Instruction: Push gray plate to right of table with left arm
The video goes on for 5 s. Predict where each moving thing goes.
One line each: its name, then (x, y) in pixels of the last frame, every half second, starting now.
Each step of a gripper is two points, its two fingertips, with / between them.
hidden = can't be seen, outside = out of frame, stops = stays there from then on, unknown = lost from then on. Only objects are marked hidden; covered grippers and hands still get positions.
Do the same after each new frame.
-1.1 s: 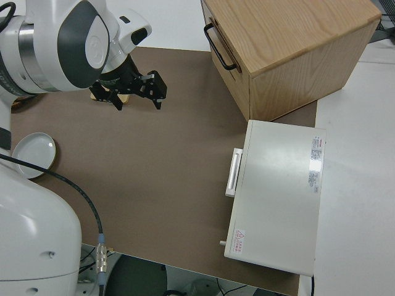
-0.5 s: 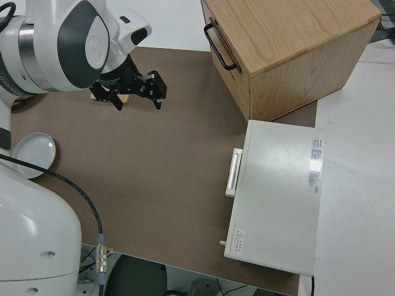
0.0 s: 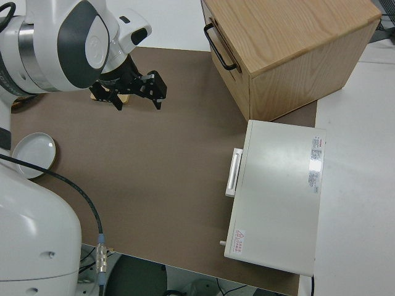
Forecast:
gray plate: (34, 155) (34, 155) (34, 155) (34, 155) (34, 155) (34, 155) (35, 155) (48, 152) (77, 149) (110, 148) (120, 150)
left gripper: outside outside outside outside (2, 165)/(25, 156) (9, 162)/(23, 156) (15, 159)/(21, 155) (30, 157)/(32, 154) (60, 158)/(61, 155) (91, 160)/(92, 157) (101, 164)/(103, 161)

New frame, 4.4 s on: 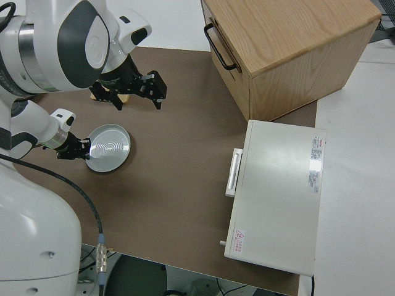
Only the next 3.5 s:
gray plate: (107, 148) (118, 150) (128, 151) (133, 152) stops
left gripper: (89, 159)/(90, 156) (99, 163)/(101, 160) (108, 167)/(112, 164) (107, 168)/(117, 163) (99, 166)/(117, 159) (93, 165)/(117, 155) outside outside

